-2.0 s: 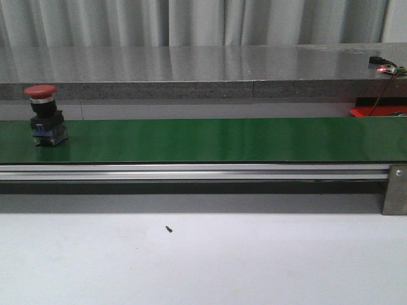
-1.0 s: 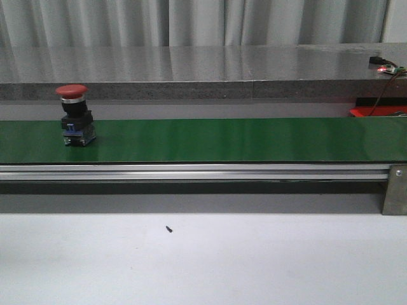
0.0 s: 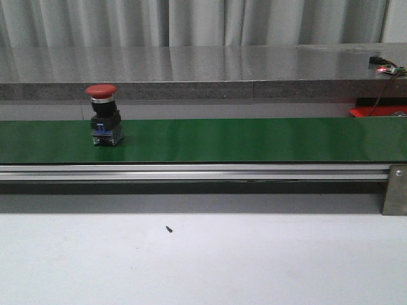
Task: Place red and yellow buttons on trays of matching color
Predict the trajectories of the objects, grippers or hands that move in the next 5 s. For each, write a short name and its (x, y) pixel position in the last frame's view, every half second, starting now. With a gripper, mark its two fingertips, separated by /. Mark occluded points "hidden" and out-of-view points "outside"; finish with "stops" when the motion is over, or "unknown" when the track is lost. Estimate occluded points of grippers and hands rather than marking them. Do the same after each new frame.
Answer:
red push button: (105, 115) (120, 115) (135, 115) (148, 114) (161, 114) (172, 114) (179, 114) hidden hidden hidden hidden
red push button: hidden hidden (1, 132) (3, 122) (12, 120) (23, 119) (36, 119) (51, 119) (65, 118) (80, 118) (95, 118)
robot's right gripper: outside outside (352, 19)/(355, 19) (221, 48)/(255, 48) (147, 77)/(185, 80) (147, 96)/(175, 97) (156, 84)/(178, 85) (257, 12)/(277, 16) (397, 3)/outside outside (395, 91)/outside

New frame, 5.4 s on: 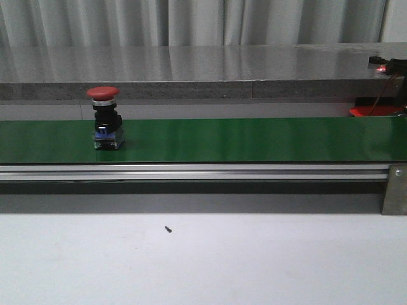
red push button: (107, 118) (122, 118) (136, 118) (152, 118) (168, 118) (184, 118) (198, 118) (214, 118) (223, 111) (316, 68) (385, 37)
robot's right gripper: (393, 102)/outside (391, 84)/outside (360, 38)/(391, 43) (312, 33)/(344, 36) (255, 63)/(279, 59) (216, 48)/(233, 42) (209, 90)/(226, 82) (198, 104)/(219, 101) (202, 101)/(215, 100) (282, 30)/(296, 30) outside

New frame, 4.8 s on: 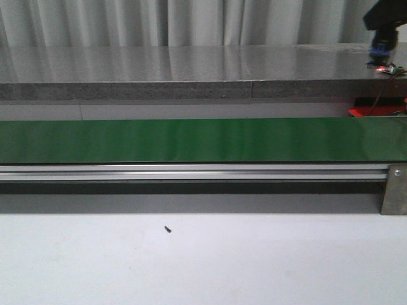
robot's right gripper: (367, 21)/(382, 22) outside outside outside outside outside outside outside outside outside outside

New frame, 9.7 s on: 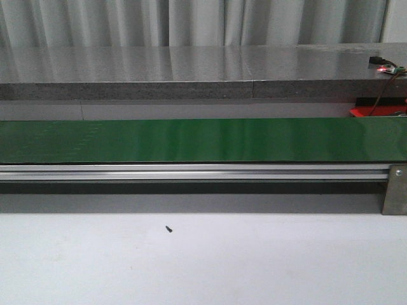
yellow push button: hidden hidden hidden hidden hidden hidden (1, 135) (2, 128) (5, 120) (15, 118) (27, 118)

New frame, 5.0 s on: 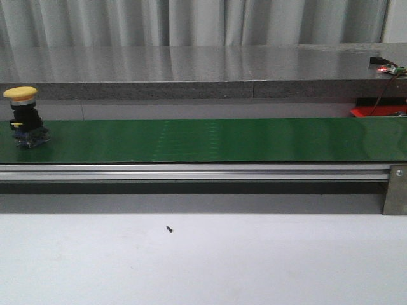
yellow push button: (27, 118) (39, 118) (51, 118) (63, 117) (76, 117) (90, 117) (100, 117) (113, 117) (126, 117) (140, 117) (151, 117)

